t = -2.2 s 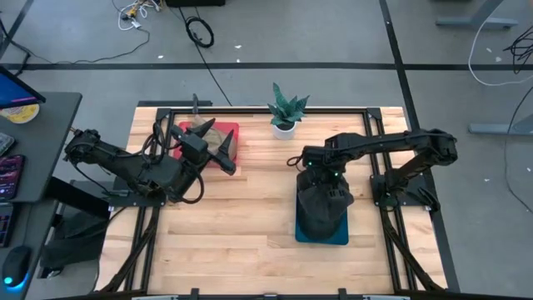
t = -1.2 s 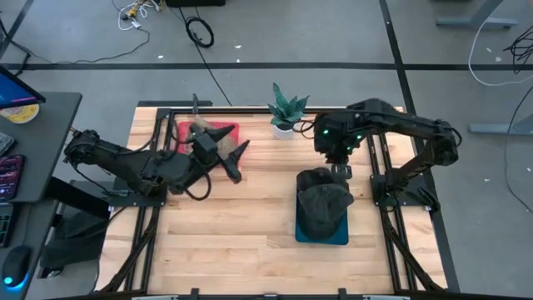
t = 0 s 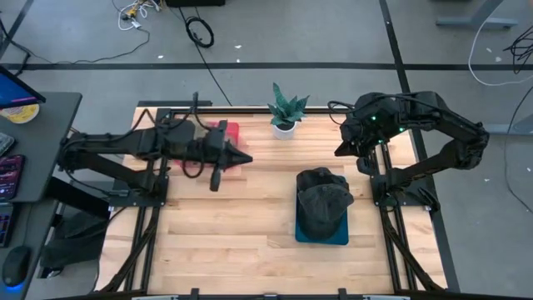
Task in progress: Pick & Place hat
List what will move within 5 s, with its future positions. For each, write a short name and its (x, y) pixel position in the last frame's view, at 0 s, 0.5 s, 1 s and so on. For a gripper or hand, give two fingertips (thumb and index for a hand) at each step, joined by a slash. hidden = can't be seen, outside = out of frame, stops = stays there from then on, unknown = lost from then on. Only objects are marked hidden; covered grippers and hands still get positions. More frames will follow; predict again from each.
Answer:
robot's left gripper: (253, 157)/(253, 158) (257, 162)/(257, 162) (235, 161)/(235, 161) (203, 154)/(203, 154) (185, 156)/(185, 156) (180, 159)/(180, 159) (192, 164)/(192, 164) (199, 165)/(199, 165) (208, 175)/(208, 175) stops
robot's right gripper: (337, 156)/(336, 154) (336, 157)/(336, 156) (336, 157)/(336, 156) (335, 157)/(335, 156) (335, 157)/(335, 156) (337, 158)/(336, 156) (337, 158)/(337, 156) (337, 158)/(337, 157) (337, 158)/(337, 157) (351, 158)/(351, 158) (350, 163)/(350, 163)

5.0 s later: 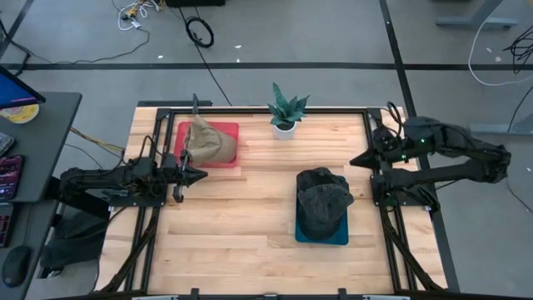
robot's right gripper: (350, 163)/(350, 163) (353, 181)/(353, 181) (362, 178)/(362, 178) (346, 175)/(346, 175) (336, 181)/(336, 181) stops

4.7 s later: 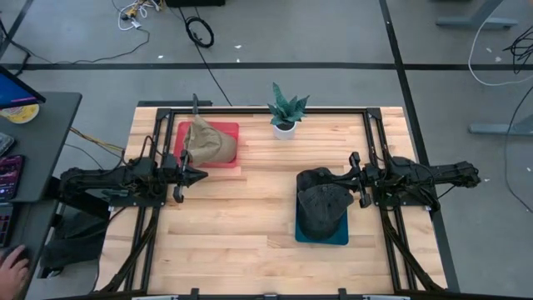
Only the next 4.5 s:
human hand: (0, 273)/(3, 254) (0, 264)/(2, 245) (0, 216)/(7, 197) (0, 201)/(10, 181) (0, 199)/(11, 181) (0, 198)/(12, 180) (0, 228)/(13, 209) (0, 271)/(14, 252) stops

